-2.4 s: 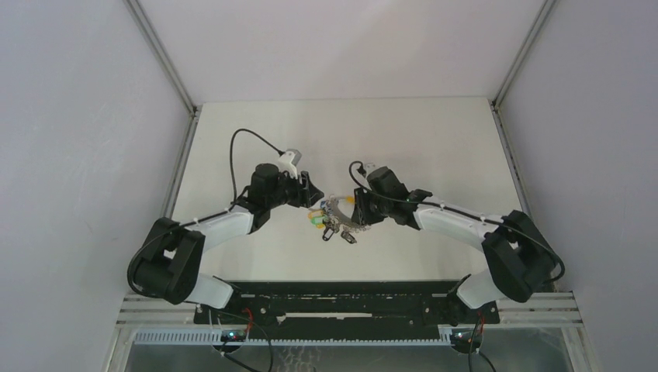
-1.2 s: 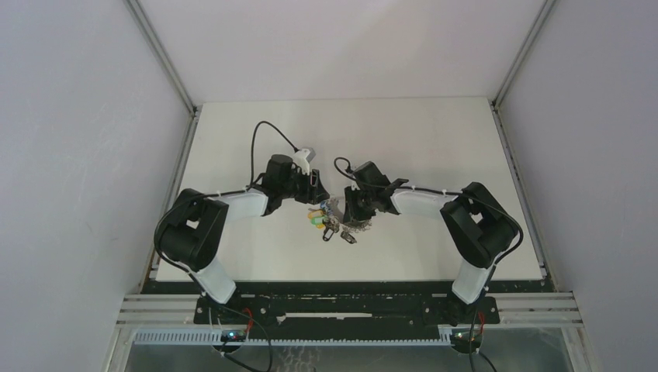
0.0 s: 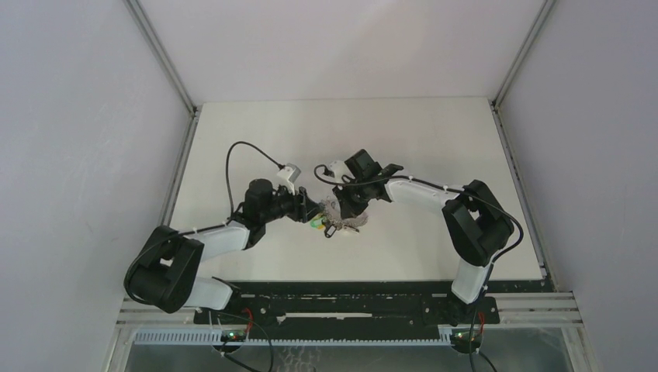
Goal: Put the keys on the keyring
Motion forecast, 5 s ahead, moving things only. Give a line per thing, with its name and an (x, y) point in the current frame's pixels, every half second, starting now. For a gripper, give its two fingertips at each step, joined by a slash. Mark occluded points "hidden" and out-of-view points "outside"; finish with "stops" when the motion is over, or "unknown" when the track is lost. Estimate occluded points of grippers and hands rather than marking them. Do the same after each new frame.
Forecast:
robot's left gripper: (314, 202)/(323, 207) (322, 205)/(329, 212) (321, 207)/(329, 214) (327, 206)/(335, 215) (328, 207)/(336, 215) (328, 209)/(335, 215) (329, 212)/(336, 217) (330, 211)/(337, 216) (333, 199)/(339, 209) (340, 204)/(344, 217) (348, 205)/(350, 213)
robot's right gripper: (342, 217)/(343, 217) (344, 217)/(344, 217) (348, 221)/(350, 218) (355, 216)/(358, 213) (351, 222)/(355, 220) (352, 224)/(355, 223) (348, 221)/(351, 220) (351, 220)/(351, 220) (352, 208)/(353, 208) stops

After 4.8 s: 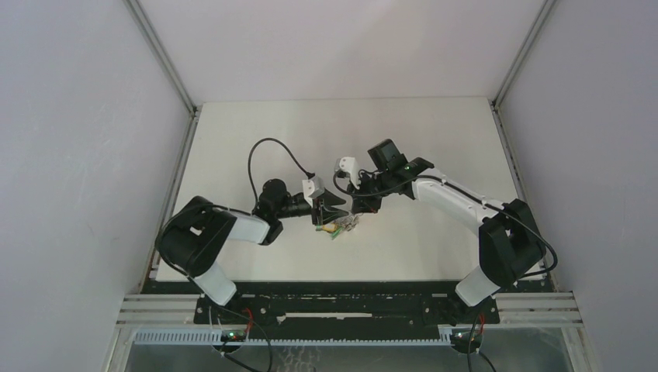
robot's right gripper: (352, 211)/(352, 211) (352, 210)/(352, 210) (351, 210)/(351, 210) (354, 208)/(354, 205) (358, 203)/(360, 199) (359, 207)/(362, 201) (351, 212)/(352, 209) (347, 206)/(348, 204) (347, 205)/(348, 204) (344, 204)/(345, 202) (349, 200)/(350, 197)

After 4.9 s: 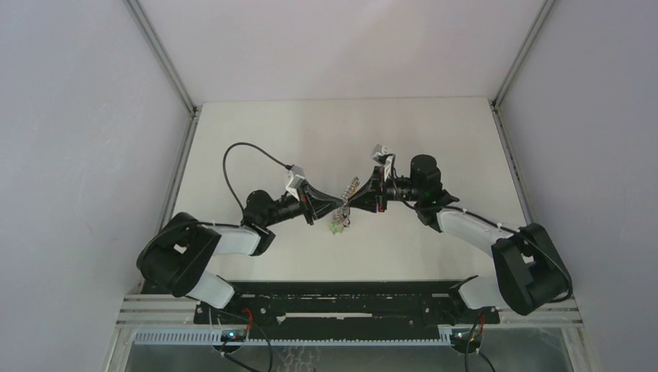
large keyring with tagged keys: (344, 204) (341, 209) (337, 218) (336, 221) (335, 224) (333, 226) (330, 225) (328, 222) (352, 222) (381, 224) (381, 224)
robot's left gripper: (343, 202)/(343, 202) (340, 207)/(340, 207) (337, 213)/(337, 213) (337, 217)/(337, 217) (338, 220)/(338, 220) (339, 221)/(339, 221) (340, 220)/(340, 220) (340, 218)/(340, 218) (342, 214)/(342, 214) (341, 214)/(345, 221) (366, 197)/(371, 203)
robot's right gripper: (348, 201)/(348, 199) (358, 203)/(359, 195) (347, 208)/(346, 194) (347, 218)/(344, 203) (345, 219)/(341, 206) (344, 216)/(341, 208) (345, 216)/(344, 213) (346, 214)/(346, 213) (351, 210)/(350, 210) (366, 212)/(368, 208) (393, 224)/(404, 223)

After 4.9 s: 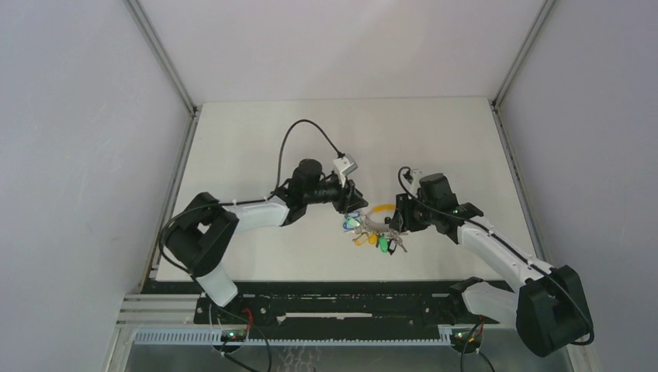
large keyring with tagged keys: (381, 224) (381, 224) (381, 223) (348, 217) (336, 215) (336, 215) (337, 213) (335, 210) (328, 209) (327, 204) (330, 197)
robot's left gripper: (363, 197)/(368, 204) (366, 196)/(374, 204) (367, 203)/(374, 213) (336, 206)/(340, 209) (318, 206)/(329, 213) (329, 218)/(337, 231) (335, 213)/(342, 224) (338, 213)/(341, 218) (328, 213)/(331, 217) (328, 207)/(330, 211) (329, 200)/(331, 204)
robot's right gripper: (391, 225)/(400, 223) (401, 220)/(419, 223) (398, 221)/(412, 224) (370, 209)/(380, 212) (370, 201)/(383, 203) (372, 207)/(387, 208) (371, 208)/(386, 208) (371, 209)/(386, 207) (366, 207)/(379, 201) (356, 204)/(363, 196) (349, 206)/(353, 199)

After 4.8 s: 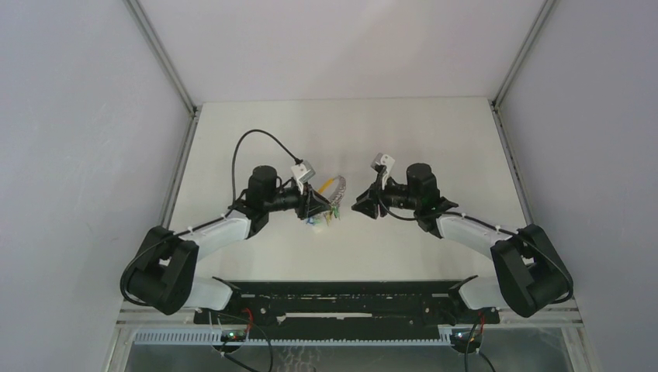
large keyring with tagged keys: (328, 199) (333, 192) (338, 198) (341, 196) (342, 192) stops
robot's left gripper: (328, 202)/(330, 206) (331, 196)/(333, 201) (334, 202)/(335, 207) (338, 202)/(339, 208) (338, 196)/(340, 201) stops

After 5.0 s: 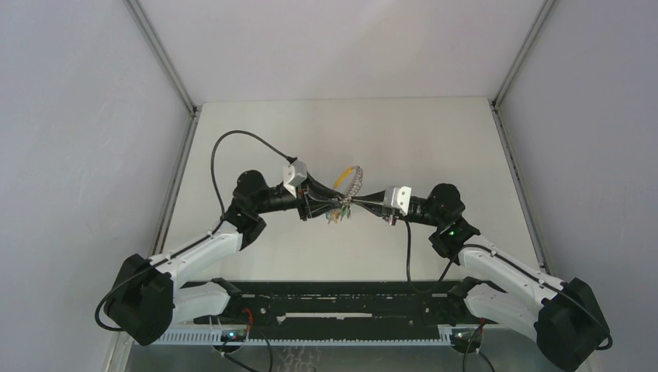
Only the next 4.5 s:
large keyring with tagged keys: (345, 192) (345, 194) (341, 204) (336, 221) stops
robot's left gripper: (342, 197)/(343, 203) (342, 198)/(343, 204) (342, 204)/(344, 209) (338, 213)/(341, 220) (336, 209)/(340, 220) (343, 212)/(345, 223) (349, 210)/(349, 216) (352, 216)/(352, 220) stops
robot's right gripper: (350, 200)/(350, 198) (350, 201)/(350, 200) (349, 204)/(350, 204) (351, 218)/(351, 218) stops

